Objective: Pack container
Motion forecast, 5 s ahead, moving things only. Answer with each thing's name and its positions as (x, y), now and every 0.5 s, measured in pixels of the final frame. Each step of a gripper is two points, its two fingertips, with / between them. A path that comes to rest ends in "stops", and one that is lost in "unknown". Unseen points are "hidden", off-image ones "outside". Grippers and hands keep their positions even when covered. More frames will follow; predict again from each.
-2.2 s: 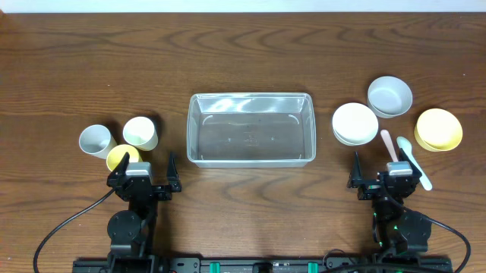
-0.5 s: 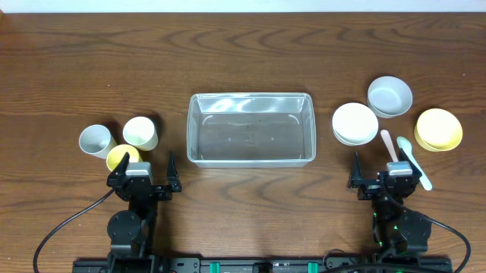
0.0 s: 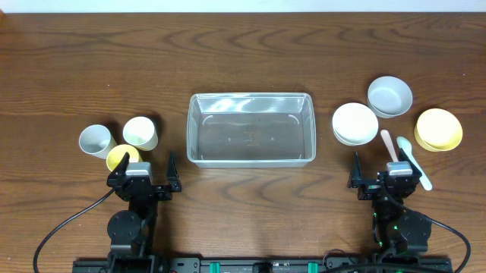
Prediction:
white cup: (141, 133) (141, 133) (141, 133) (141, 133) (141, 133) (141, 133) (141, 133) (141, 133) (139, 138) (140, 131) (179, 108)
robot's left gripper: (130, 155)/(170, 155) (129, 155)/(170, 155) (131, 157)/(170, 155) (119, 150)/(161, 145) (122, 129)/(164, 124) (134, 129)/(171, 123) (142, 135)/(168, 130) (150, 133)/(160, 132) (154, 133)/(156, 133) (154, 128)/(155, 128) (185, 96)/(186, 96)
robot's right gripper: (356, 151)/(399, 147) (356, 151)/(399, 148) (355, 151)/(396, 150) (355, 136)/(396, 135) (351, 132)/(392, 133) stops

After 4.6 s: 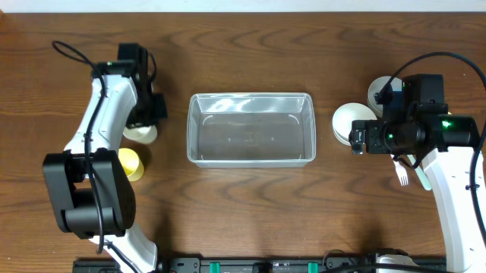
white cup: (140, 129) (189, 102) (211, 119) stops
robot's left gripper: (153, 121)/(154, 121) (204, 104)/(204, 104) (226, 118)/(227, 118) (223, 122)/(223, 122) (217, 116)/(229, 120) (206, 102)/(226, 108) (92, 137)/(122, 123) (117, 161)/(141, 147) (127, 166)/(150, 154) (138, 164)/(143, 161) (140, 162)/(141, 162)

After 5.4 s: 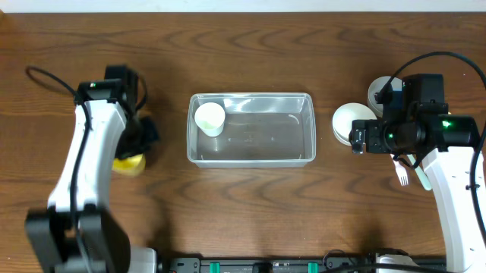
yellow cup: (127, 159) hidden (204, 137) (206, 141) (205, 146) stops
robot's left gripper: (145, 150)/(146, 150) (210, 131)/(210, 131) (221, 139)/(221, 139) (222, 145)/(222, 145) (219, 151)/(223, 152) (212, 148)/(227, 152) (150, 102)/(182, 101) (87, 130)/(116, 115) (103, 144)/(128, 131) (112, 143)/(123, 138) (117, 142)/(118, 142)

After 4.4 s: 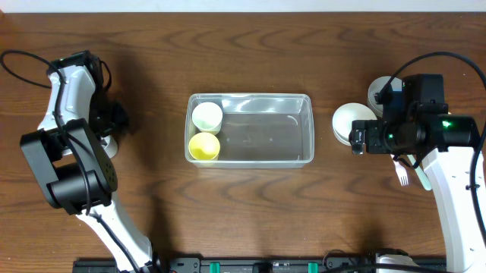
grey cup: (98, 142) (100, 141) (112, 127) hidden (231, 112) (233, 111) (235, 112) (235, 114) stops
robot's left gripper: (110, 144)/(124, 136) (117, 142)/(118, 142) (125, 120)/(126, 120) (229, 95)/(229, 95) (248, 115)/(249, 115) (247, 118)/(248, 118) (250, 112)/(251, 113) (247, 120)/(250, 122) (241, 119)/(251, 123) (236, 107)/(254, 114) (135, 91)/(166, 90)
robot's right gripper: (350, 134)/(390, 135) (350, 134)/(390, 135) (350, 134)/(390, 135) (350, 134)/(390, 135) (350, 135)/(390, 136) (350, 135)/(390, 136) (350, 135)/(390, 136) (350, 135)/(390, 136) (350, 135)/(390, 136) (350, 135)/(390, 136) (361, 122)/(404, 125)

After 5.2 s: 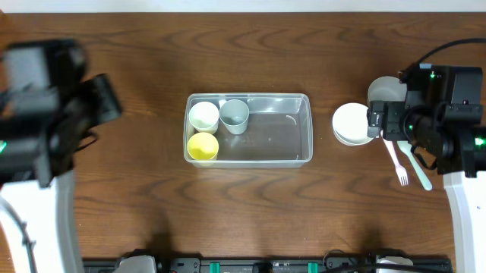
white bowl: (355, 124) (355, 124) (355, 124) (355, 124) (355, 124) (357, 124) (359, 124) hidden hidden (282, 125) (277, 130)
robot's left gripper: (74, 105)/(106, 93) (94, 129)/(121, 115) (100, 135)/(126, 122) stops
robot's right gripper: (366, 106)/(411, 106) (330, 118)/(365, 105) (325, 131)/(358, 119) (324, 139)/(353, 129) (332, 136)/(345, 132) (337, 135)/(340, 134) (340, 134)/(340, 134) (331, 104)/(331, 104) (272, 118)/(272, 118) (269, 139)/(270, 138) (265, 143)/(273, 136)

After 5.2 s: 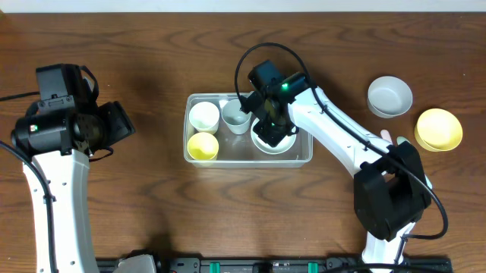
robot's right gripper: (266, 143)/(274, 135) (274, 133)/(274, 133) (288, 128)/(288, 128) (292, 126)/(293, 125) (295, 123)/(297, 122) (282, 112)/(303, 102) (366, 74)/(404, 72) (362, 103)/(393, 100) (361, 110)/(373, 109) (367, 109)/(368, 109) (363, 104)/(363, 104)

